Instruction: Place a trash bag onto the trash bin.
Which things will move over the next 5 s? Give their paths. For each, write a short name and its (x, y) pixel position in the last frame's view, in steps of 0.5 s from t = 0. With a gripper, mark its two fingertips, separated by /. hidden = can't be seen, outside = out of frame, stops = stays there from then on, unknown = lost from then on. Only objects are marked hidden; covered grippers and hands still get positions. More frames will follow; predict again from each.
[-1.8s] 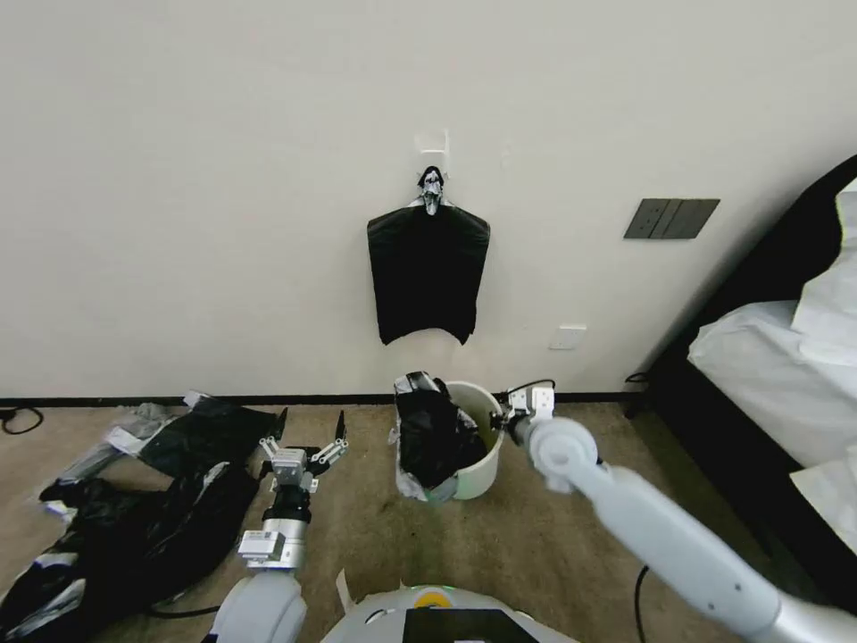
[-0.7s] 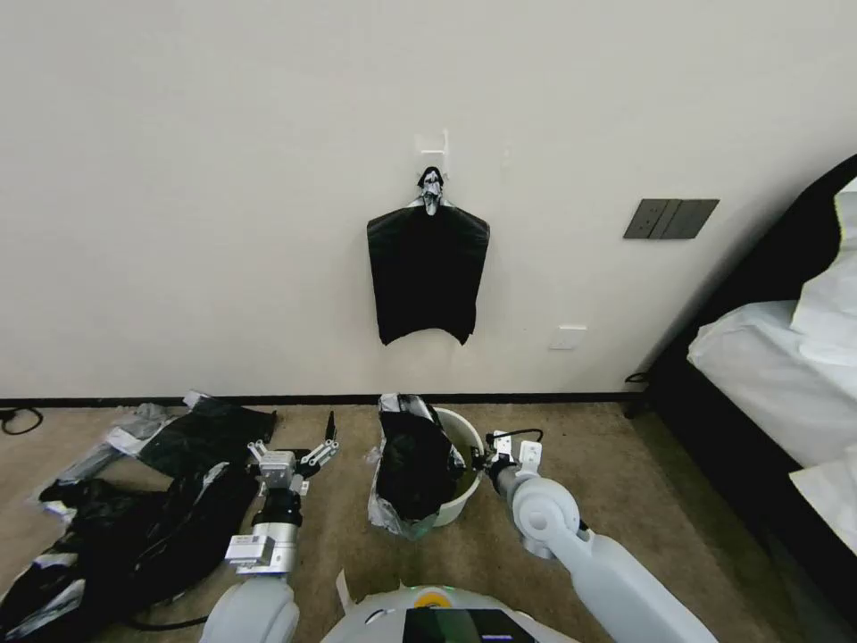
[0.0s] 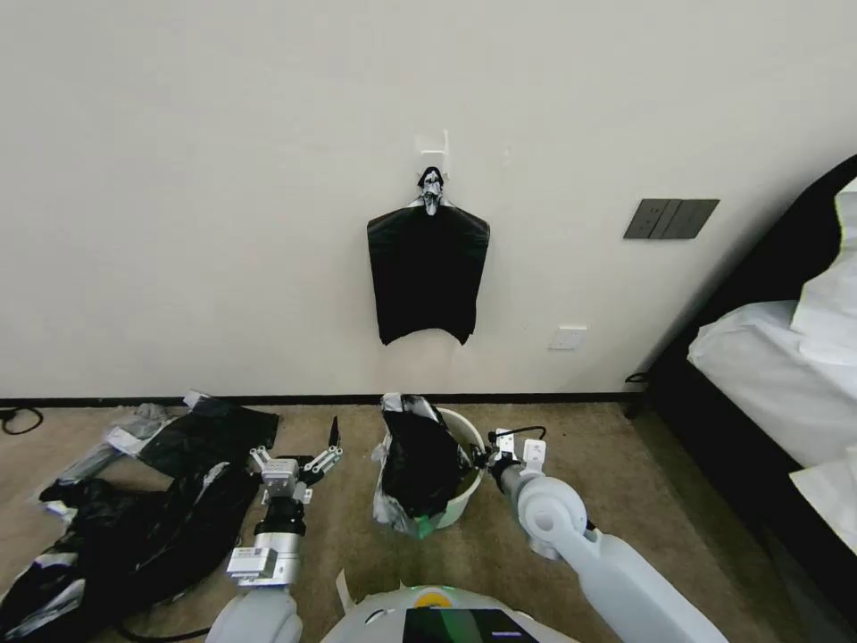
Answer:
robot's left gripper: (279, 417)/(335, 417) (280, 416)/(336, 416) (285, 413)/(341, 413) (287, 413)/(343, 414) (292, 413)/(347, 415) (334, 412)/(386, 427) (368, 417)/(411, 437) (374, 426)/(411, 449) (353, 435)/(391, 452) (362, 442)/(399, 453) (364, 431)/(404, 445)
robot's right gripper: (481, 445)/(471, 444) (512, 417)/(481, 414) (493, 438)/(459, 443) (478, 446)/(465, 449) (465, 445)/(465, 445) (441, 438)/(441, 438) stops

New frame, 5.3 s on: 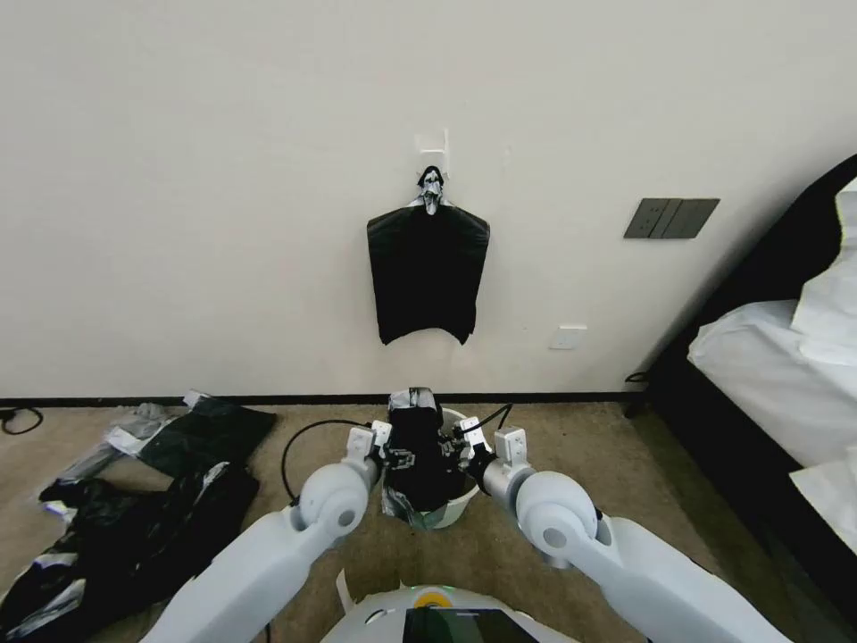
black plastic trash bag: (422, 459) (421, 461) (419, 456) (418, 450) (416, 443) (418, 431) (416, 433) (420, 435) (425, 436) (437, 429) (449, 421)
pale green trash bin: (433, 468) (433, 468) (431, 467) (430, 466) (428, 465) (428, 449) (427, 443) (432, 448) (437, 452) (448, 462) (453, 456)
robot's left gripper: (374, 437)/(413, 447) (374, 447)/(411, 453) (386, 453)/(404, 455) (393, 453)/(394, 454) (386, 440)/(388, 440) (384, 428)/(385, 428) (383, 422)/(384, 422) (386, 423)/(387, 423) (390, 424)/(391, 424) (400, 427)/(401, 428) (404, 418)/(406, 419)
robot's right gripper: (435, 437)/(435, 437) (430, 438)/(430, 438) (433, 437)/(432, 437) (432, 438)/(432, 438) (450, 417)/(450, 417) (462, 414)/(459, 415) (484, 388)/(457, 400) (471, 392)/(446, 401) (464, 399)/(460, 401) (476, 381)/(476, 381) (495, 381)/(495, 381)

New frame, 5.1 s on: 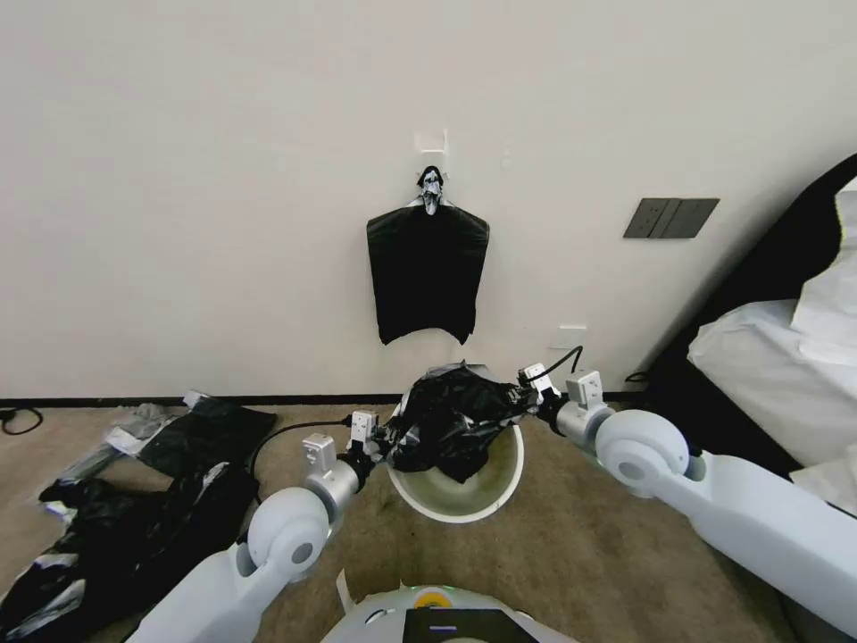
black plastic trash bag: (451, 419) (444, 418) (436, 416) (429, 414) (422, 411) (423, 413) (430, 418) (427, 415) (422, 411) stops
pale green trash bin: (454, 454) (445, 445) (437, 438) (430, 434) (422, 430) (421, 432) (425, 438) (422, 431) (416, 421) (411, 411) (419, 409)
robot's left gripper: (405, 416)/(407, 416) (402, 407)/(403, 407) (391, 402)/(392, 402) (385, 403)/(386, 403) (378, 402)/(379, 402) (382, 406)/(383, 406) (386, 407)/(387, 407) (384, 405)/(385, 405) (373, 396)/(374, 396) stops
robot's right gripper: (497, 384)/(497, 384) (502, 401)/(501, 401) (495, 409)/(494, 409) (535, 394)/(512, 395) (510, 391)/(472, 409) (476, 409)/(447, 442) (473, 432)/(460, 450) (466, 442)/(466, 442) (467, 441)/(466, 441) (452, 469)/(452, 469) (446, 474)/(446, 474)

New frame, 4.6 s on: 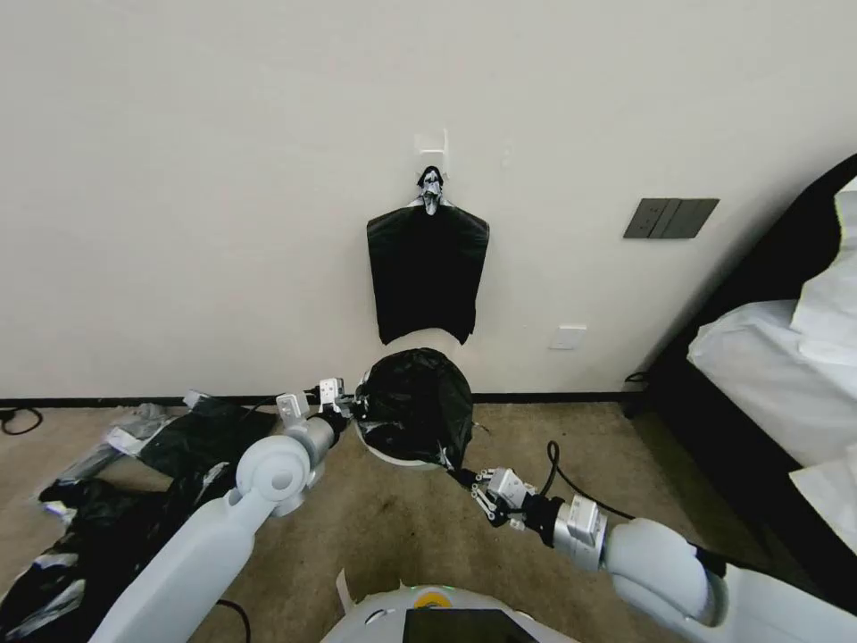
pale green trash bin: (412, 411) (420, 409) (426, 410) (419, 406) (416, 403) (419, 402) (423, 402) (426, 404) (430, 406) (430, 414) (426, 415)
robot's right gripper: (451, 471)/(451, 471) (445, 475)/(445, 476) (441, 467)/(441, 467) (446, 458)/(434, 481) (445, 435)/(414, 481) (430, 439)/(409, 473) (419, 453)/(415, 460) (411, 466)/(411, 466) (408, 470)/(408, 470) (409, 477)/(409, 477) (405, 479)/(404, 480)

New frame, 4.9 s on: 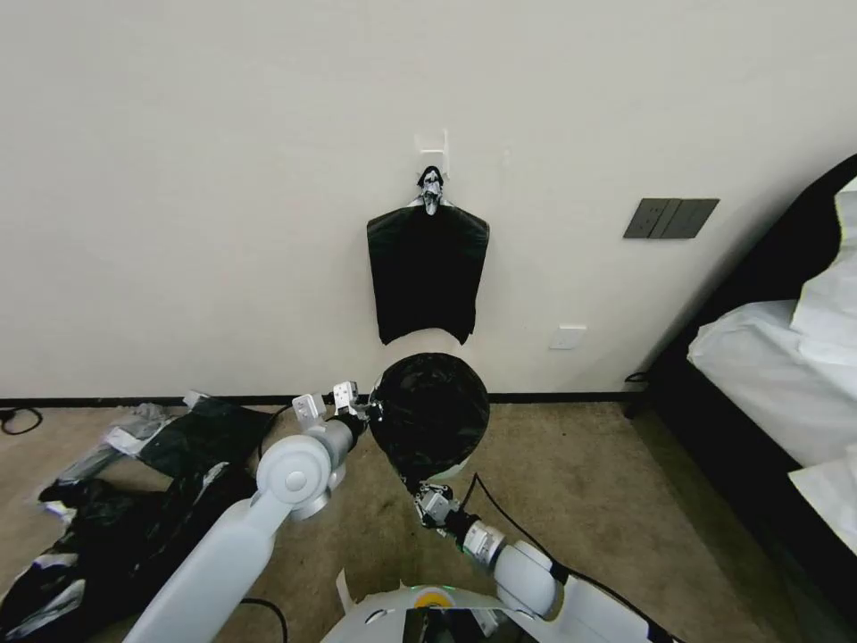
black plastic trash bag: (428, 417) (417, 409) (412, 410) (419, 424) (422, 427) (427, 431) (432, 431) (434, 431) (435, 431) stops
pale green trash bin: (428, 417) (417, 409) (412, 411) (419, 426) (422, 429) (427, 432) (432, 433) (434, 433) (435, 433) stops
robot's right gripper: (404, 480)/(404, 480) (422, 477)/(409, 495) (441, 445)/(413, 470) (429, 420)/(425, 422) (422, 431)/(422, 431) (417, 433)/(417, 433) (415, 432)/(415, 432) (419, 433)/(419, 433) stops

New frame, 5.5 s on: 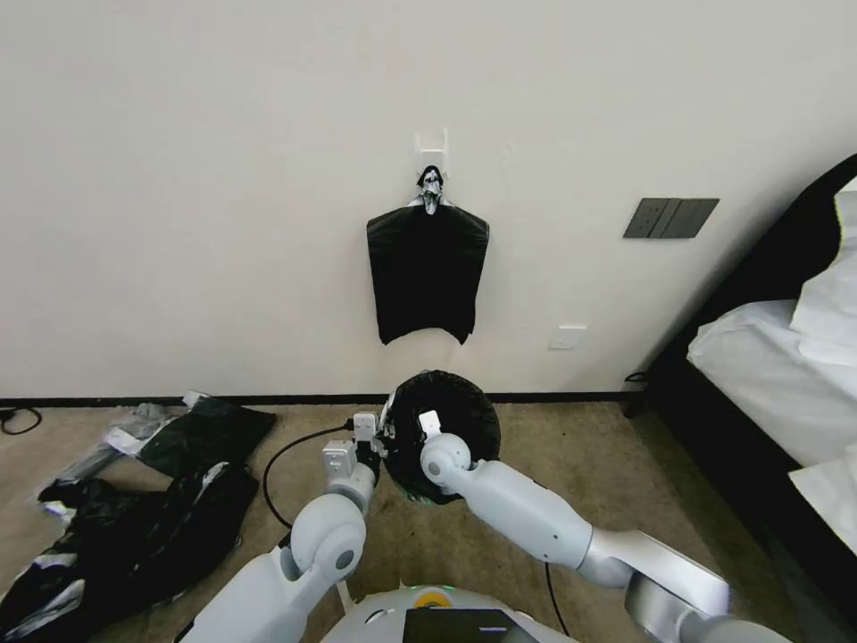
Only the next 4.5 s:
black plastic trash bag: (441, 437) (439, 438) (433, 437) (427, 446) stops
pale green trash bin: (441, 438) (439, 439) (433, 438) (427, 449) (424, 457) stops
robot's left gripper: (391, 412)/(392, 412) (391, 414)/(392, 414) (386, 418)/(387, 418) (385, 431)/(386, 431) (381, 440)/(382, 440) (378, 442)/(388, 440) (352, 416)/(385, 412) (305, 410)/(352, 414) (293, 438)/(346, 442) unknown
robot's right gripper: (424, 439)/(424, 439) (423, 437)/(423, 437) (428, 424)/(411, 430) (445, 391)/(407, 410) (483, 387)/(440, 399) (484, 390)/(441, 401) (498, 379)/(453, 388) (562, 395)/(509, 401) (564, 422)/(509, 426) unknown

